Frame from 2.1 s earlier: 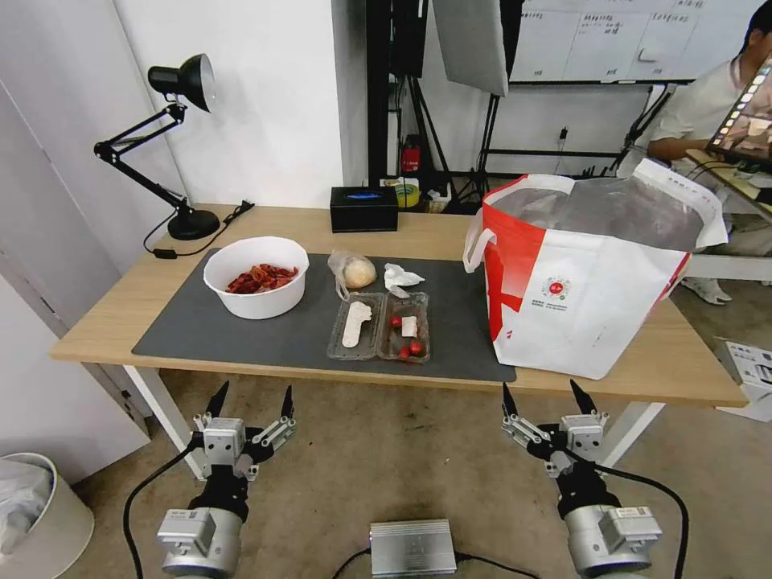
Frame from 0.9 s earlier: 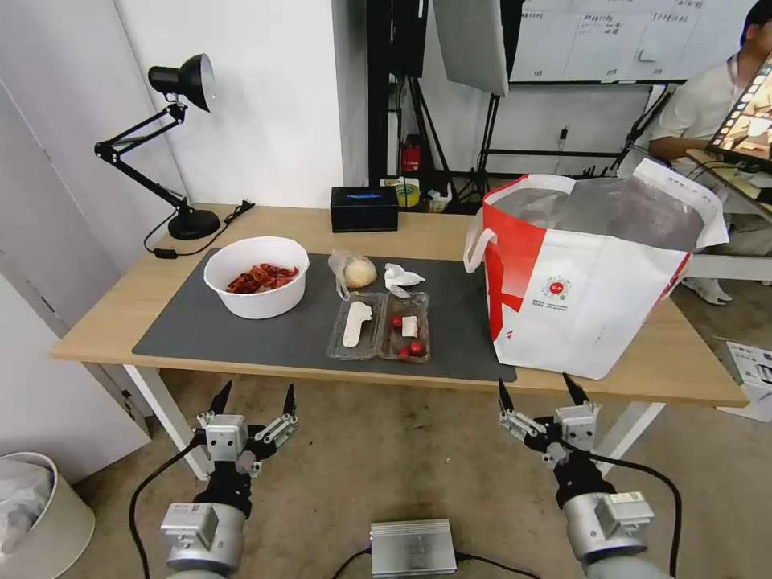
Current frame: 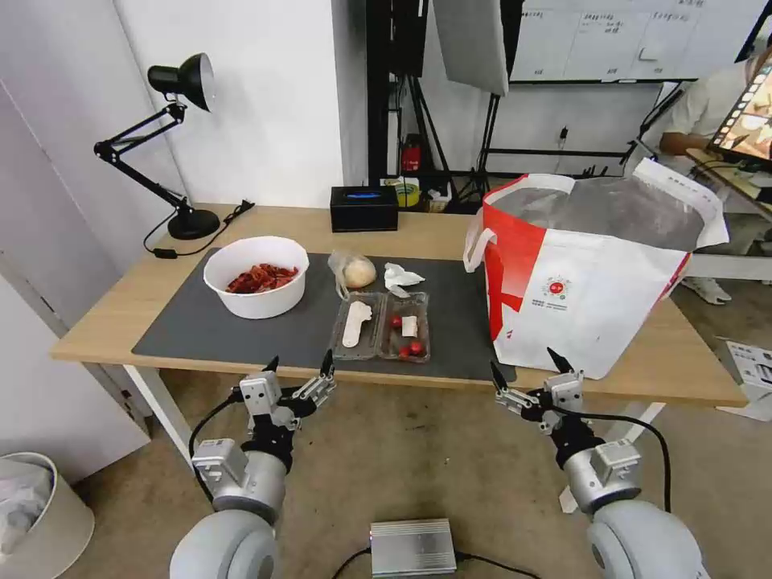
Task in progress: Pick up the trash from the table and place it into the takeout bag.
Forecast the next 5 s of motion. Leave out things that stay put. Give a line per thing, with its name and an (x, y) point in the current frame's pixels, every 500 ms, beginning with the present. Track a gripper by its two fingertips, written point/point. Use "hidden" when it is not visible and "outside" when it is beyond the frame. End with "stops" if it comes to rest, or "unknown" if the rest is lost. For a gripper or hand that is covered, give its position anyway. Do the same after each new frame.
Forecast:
robot's left gripper: (275, 361)/(331, 352) (279, 367)/(332, 355) (300, 385)/(344, 364) (319, 384)/(352, 355) (343, 380)/(367, 343) (349, 374)/(373, 338) (355, 367)/(378, 332) (355, 366)/(378, 331) (356, 363)/(379, 328) (353, 358)/(374, 322) (351, 350)/(370, 313)
robot's right gripper: (550, 352)/(493, 365) (542, 353)/(487, 368) (539, 353)/(484, 368) (535, 355)/(480, 370) (520, 353)/(466, 370) (515, 352)/(462, 368) (516, 352)/(463, 368) (509, 353)/(457, 368) (510, 354)/(458, 370) stops

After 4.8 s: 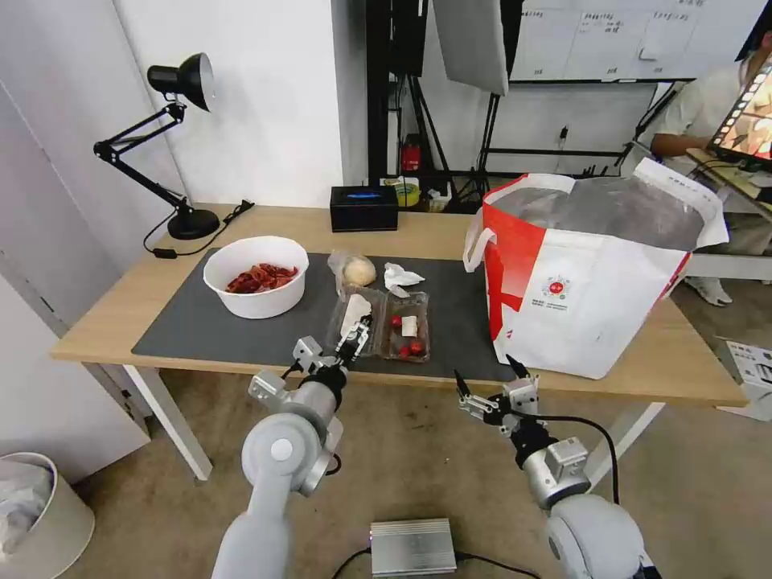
clear plastic clamshell box: (379, 324) (381, 323) (385, 321) (388, 317) (400, 318) (405, 323) stops
robot's left gripper: (350, 352)/(370, 316) (354, 345)/(373, 309) (356, 341)/(375, 305) (357, 335)/(375, 299) (373, 336)/(392, 302) (384, 336)/(406, 303) (389, 313)/(420, 306) (396, 323)/(404, 326) (411, 336)/(411, 336) stops
robot's right gripper: (509, 359)/(457, 373) (508, 359)/(456, 374) (507, 360)/(455, 375) (507, 361)/(455, 377) (511, 362)/(458, 378) (517, 363)/(463, 378) (525, 361)/(470, 376) (529, 359)/(474, 374) (530, 352)/(476, 360) (501, 340)/(459, 334) (480, 334)/(446, 319)

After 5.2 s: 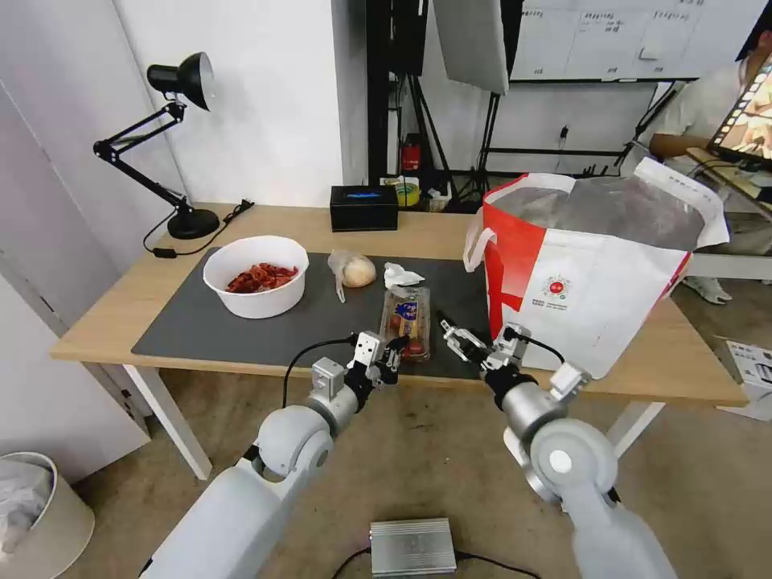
clear plastic clamshell box: (405, 324) (405, 324) (405, 324) (405, 324) (404, 323) (402, 324) (400, 324) (401, 320) (403, 315) (410, 300) (449, 244)
robot's left gripper: (408, 337)/(408, 337) (406, 336)/(407, 336) (406, 338)/(406, 338) (405, 336)/(405, 336) (405, 337)/(405, 337) (404, 339)/(404, 339) (405, 340)/(405, 340) (402, 337)/(402, 337) (373, 339)/(373, 339) (341, 341)/(367, 347) (309, 338)/(360, 347)
robot's right gripper: (471, 332)/(439, 315) (457, 315)/(425, 295) (436, 322)/(405, 301) (429, 323)/(398, 301) (421, 323)/(389, 302) (414, 323)/(390, 306) (412, 320)/(407, 316) (412, 319)/(412, 319) (416, 315)/(416, 315) (418, 289)/(417, 289) (460, 229)/(460, 228)

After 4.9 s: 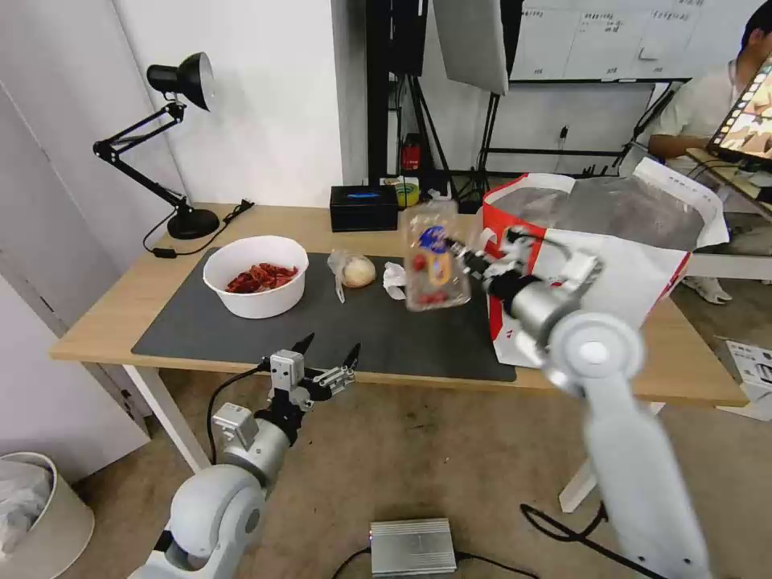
clear plastic clamshell box: (434, 256) (508, 196) (545, 183) (573, 181) (594, 185) hidden hidden hidden hidden hidden hidden
robot's left gripper: (311, 337)/(359, 346) (313, 345)/(363, 354) (314, 347)/(365, 356) (313, 352)/(364, 361) (316, 351)/(366, 360) (316, 352)/(367, 360) (318, 353)/(368, 361) (316, 353)/(367, 361) (306, 347)/(358, 356) (298, 341)/(349, 349) (289, 343)/(340, 352)
robot's right gripper: (446, 243)/(446, 242) (527, 178)/(527, 178) (590, 153)/(590, 152) (611, 152)/(611, 152) (615, 172)/(615, 172) (608, 176)/(607, 176) (611, 185)/(598, 177) (618, 188)/(587, 168) (595, 165)/(559, 139) (514, 248)/(470, 255) (507, 313)/(461, 331)

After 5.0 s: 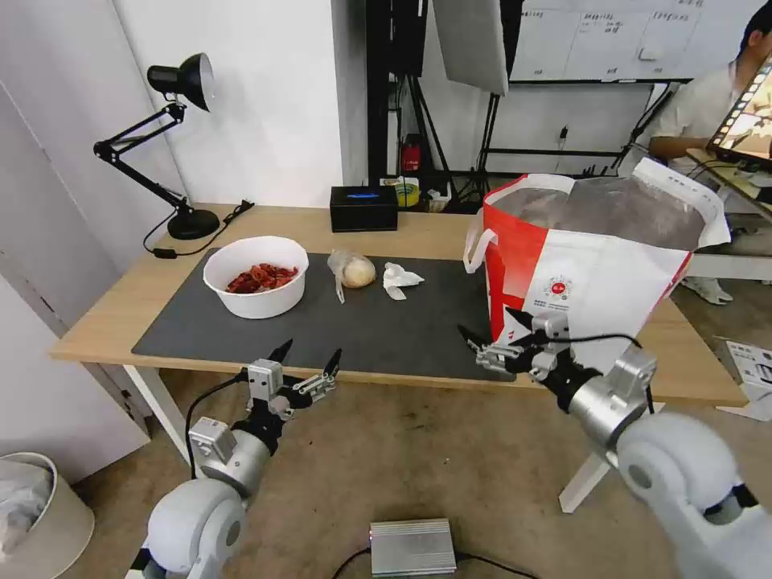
robot's left gripper: (289, 343)/(340, 352) (286, 346)/(336, 355) (285, 349)/(335, 358) (282, 347)/(333, 356) (281, 347)/(331, 356) (278, 347)/(328, 356) (282, 346)/(333, 355) (278, 352)/(329, 360) (273, 353)/(325, 361) stops
robot's right gripper: (507, 313)/(461, 331) (501, 345)/(456, 362) (491, 358)/(445, 373) (491, 364)/(444, 376) (486, 363)/(440, 374) (478, 349)/(432, 361) (450, 306)/(407, 317) (432, 275)/(390, 283) (423, 263)/(382, 271) (423, 267)/(384, 274) (422, 269)/(383, 276)

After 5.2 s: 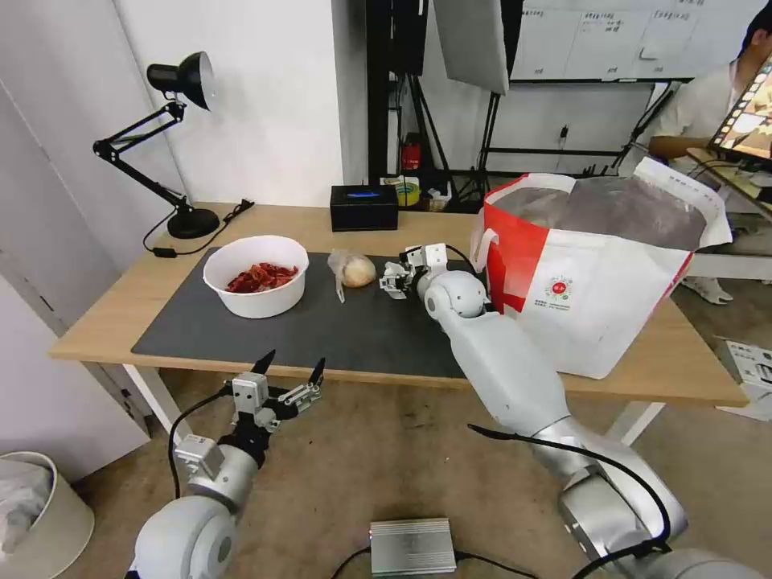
crumpled white tissue: (401, 279) (401, 279) (401, 279) (401, 279) (400, 276) (398, 270) (401, 262) (408, 252) (424, 228) (441, 204) (457, 180)
robot's right gripper: (421, 271)/(383, 277) (422, 274)/(384, 281) (423, 276)/(385, 282) (421, 274)/(384, 281) (417, 275)/(380, 282) (409, 279)/(386, 283) (406, 279)/(398, 281) (415, 262)/(415, 262) (437, 230)/(437, 230) (438, 199)/(438, 199) (468, 200)/(468, 200)

